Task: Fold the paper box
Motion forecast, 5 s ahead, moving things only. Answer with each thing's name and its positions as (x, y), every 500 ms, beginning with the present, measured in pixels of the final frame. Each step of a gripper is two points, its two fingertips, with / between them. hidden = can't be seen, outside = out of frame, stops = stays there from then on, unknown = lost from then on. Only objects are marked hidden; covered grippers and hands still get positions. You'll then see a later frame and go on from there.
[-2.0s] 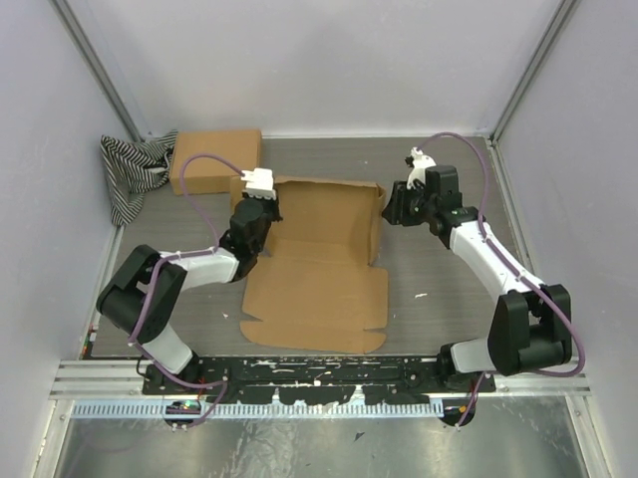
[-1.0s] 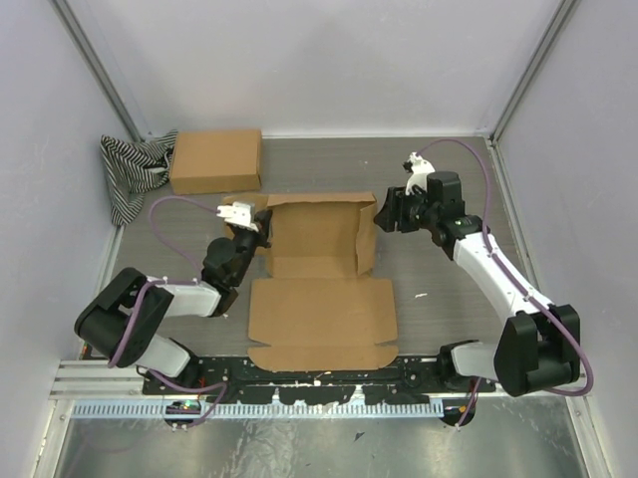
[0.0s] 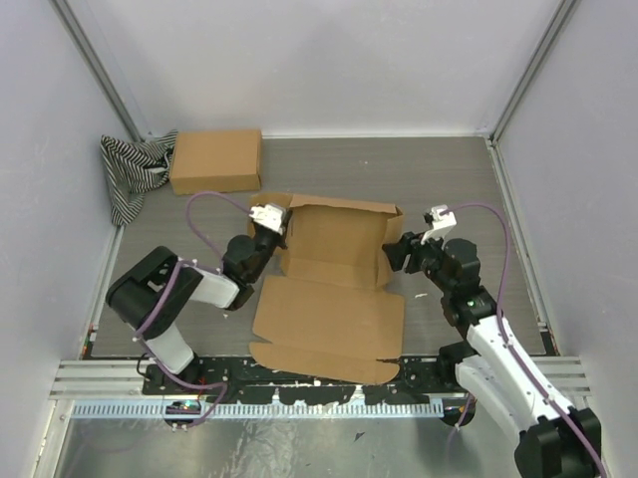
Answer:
unfolded brown cardboard box: (331, 286) (331, 273) (327, 245) (330, 252) (329, 247) (325, 248) (324, 250) (325, 253) (330, 250) (333, 253) (332, 257)
robot's left gripper: (289, 209)/(289, 209) (294, 190)/(294, 190) (283, 181)/(283, 181) (279, 191)/(279, 191) (284, 180)/(284, 180) (287, 181)/(287, 181) (288, 183)/(288, 183) (290, 184)/(290, 184) (291, 184)/(291, 184) (295, 187)/(295, 187) (295, 187)/(295, 187)
robot's right gripper: (384, 244)/(402, 240) (392, 234)/(411, 230) (400, 207)/(422, 203) (456, 194)/(479, 198) (428, 204)/(445, 204) (398, 208)/(412, 202) (386, 223)/(401, 217) (371, 224)/(387, 219) (374, 217)/(393, 213) (368, 218)/(400, 213) (369, 224)/(400, 218)

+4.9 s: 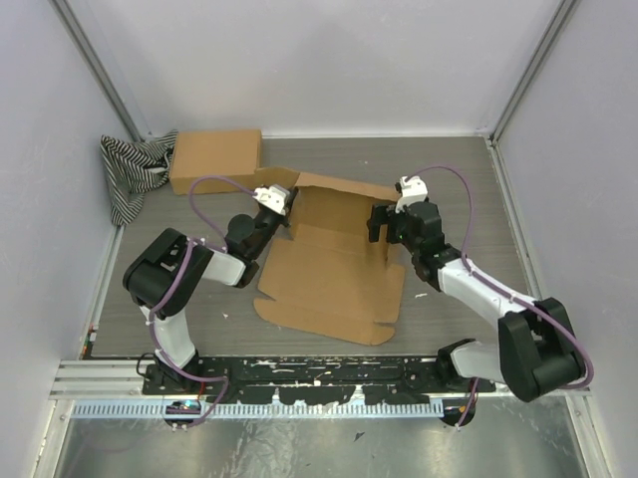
unfolded brown cardboard box: (333, 255) (329, 262) (322, 259) (323, 258) (320, 259) (318, 259) (321, 260) (322, 260) (316, 248) (310, 235) (306, 227)
robot's left gripper: (295, 187)/(295, 187) (295, 187)/(295, 187) (281, 188)/(281, 188) (280, 188)/(280, 188) (280, 188)/(280, 188) (281, 188)/(281, 188) (285, 189)/(285, 189) (286, 189)/(286, 189) (285, 181)/(285, 181) (280, 161)/(280, 161) (264, 159)/(264, 159)
robot's right gripper: (369, 221)/(399, 217) (370, 231)/(401, 224) (380, 228)/(413, 222) (453, 202)/(488, 213) (409, 227)/(436, 229) (380, 228)/(403, 224) (369, 223)/(392, 217) (372, 220)/(392, 215) (369, 223)/(393, 214) (364, 210)/(388, 199) (361, 202)/(383, 188)

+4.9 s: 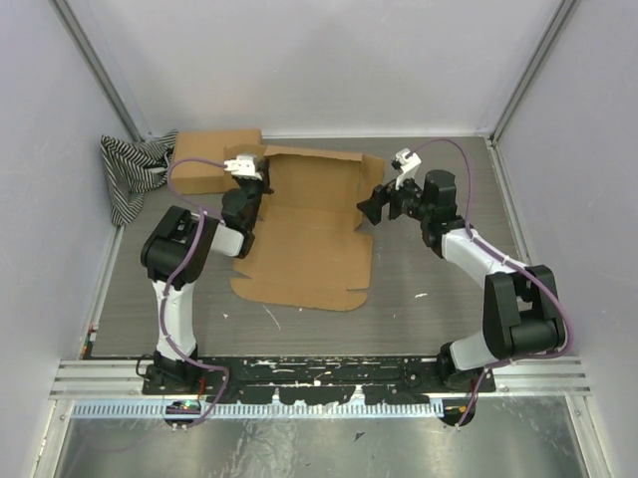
unfolded brown cardboard box: (306, 227) (307, 227) (305, 228) (304, 228) (306, 231) (310, 235) (311, 233) (315, 231) (316, 229) (326, 226) (328, 229)
robot's left gripper: (265, 159)/(265, 159) (264, 159)/(264, 159) (265, 159)/(265, 159) (266, 159)/(266, 159) (267, 164)/(267, 164) (270, 168)/(270, 168) (271, 166)/(271, 166) (275, 167)/(275, 167) (278, 168)/(278, 168) (280, 169)/(280, 169) (284, 173)/(284, 173)
robot's right gripper: (359, 204)/(381, 189) (407, 177)/(429, 172) (368, 192)/(383, 182) (351, 198)/(365, 186) (353, 193)/(371, 183) (354, 212)/(370, 201) (349, 206)/(368, 196) (358, 204)/(373, 198) (366, 200)/(373, 198) (371, 192)/(379, 191) (359, 200)/(380, 193)

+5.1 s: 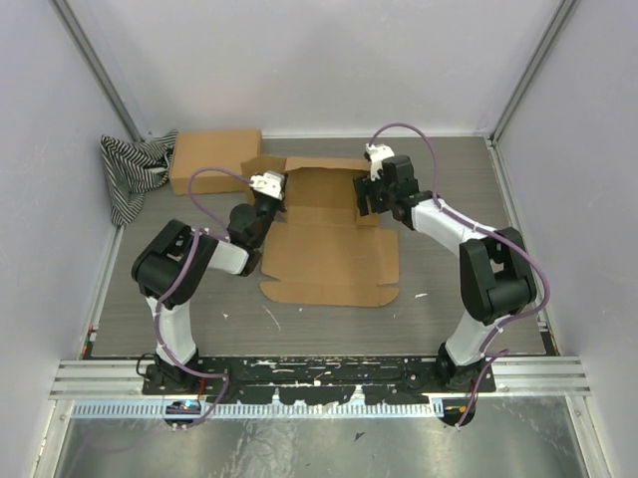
unfolded brown cardboard box: (327, 230) (328, 231) (332, 230) (334, 228) (336, 226) (346, 224) (348, 225) (349, 226) (351, 229) stops
robot's left gripper: (286, 173)/(286, 173) (288, 174)/(288, 174) (291, 175)/(291, 175) (277, 173)/(292, 176) (212, 150)/(234, 144) (238, 187)/(255, 185) (248, 173)/(264, 174) (237, 166)/(254, 167) (263, 176)/(275, 179) (290, 190)/(298, 195) (292, 190)/(302, 195)
robot's right gripper: (359, 204)/(382, 196) (365, 215)/(386, 207) (383, 204)/(389, 203) (383, 201)/(387, 201) (390, 200)/(393, 200) (401, 198)/(403, 198) (400, 198)/(401, 198) (400, 198)/(401, 198) (398, 198)/(399, 198) stops

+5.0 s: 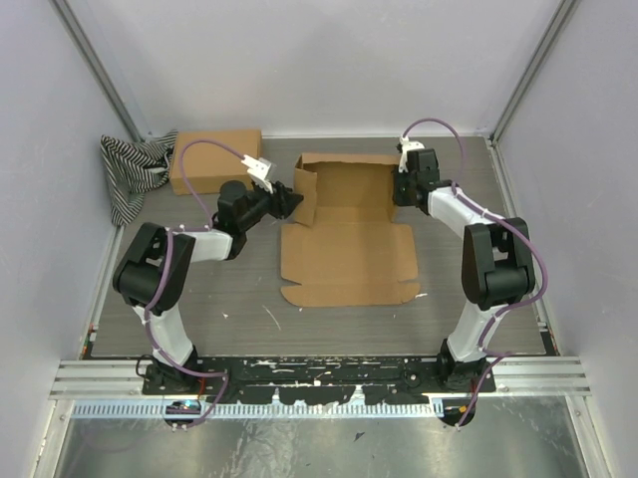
unfolded brown cardboard box: (349, 232) (339, 230) (332, 230) (326, 234) (321, 238) (327, 238) (332, 235) (336, 234) (339, 242) (332, 254) (335, 258)
robot's left gripper: (292, 190)/(302, 195) (292, 185)/(301, 189) (289, 184)/(298, 187) (286, 183)/(286, 183) (276, 190)/(276, 190) (277, 196)/(277, 196) (279, 197)/(279, 197) (277, 200)/(277, 200) (278, 203)/(278, 203) (271, 210)/(271, 210) (271, 219)/(289, 217)
robot's right gripper: (394, 198)/(395, 198) (387, 200)/(389, 200) (383, 202)/(384, 202) (379, 204)/(381, 204) (373, 207)/(376, 208) (368, 205)/(377, 205) (362, 199)/(373, 198) (374, 196)/(374, 196) (376, 198)/(377, 198) (371, 186)/(406, 188) (383, 183)/(393, 186)

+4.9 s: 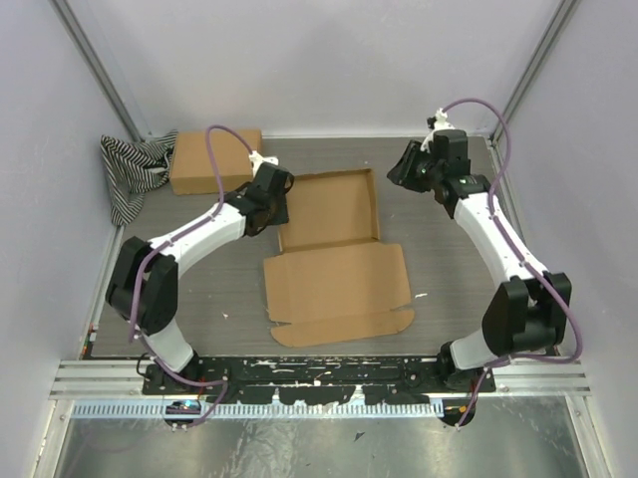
unfolded brown cardboard box: (335, 259) (334, 255) (334, 254) (336, 253) (361, 245) (410, 222) (422, 215) (427, 207) (430, 205) stops
robot's left gripper: (273, 216)/(284, 215) (257, 214)/(282, 210) (211, 212)/(237, 204) (200, 214)/(226, 205) (210, 217)/(235, 209) (224, 209)/(247, 202) (224, 214)/(246, 208) (228, 213)/(248, 207) (240, 209)/(262, 204) (247, 190)/(270, 186) (233, 208)/(256, 205)
robot's right gripper: (388, 175)/(397, 178) (355, 184)/(370, 187) (275, 231)/(287, 228) (257, 234)/(268, 231) (308, 257)/(319, 253) (354, 206)/(379, 204) (335, 193)/(357, 194) (343, 211)/(353, 208) (337, 252)/(353, 235) (339, 188)/(359, 185) (355, 196)/(356, 196)

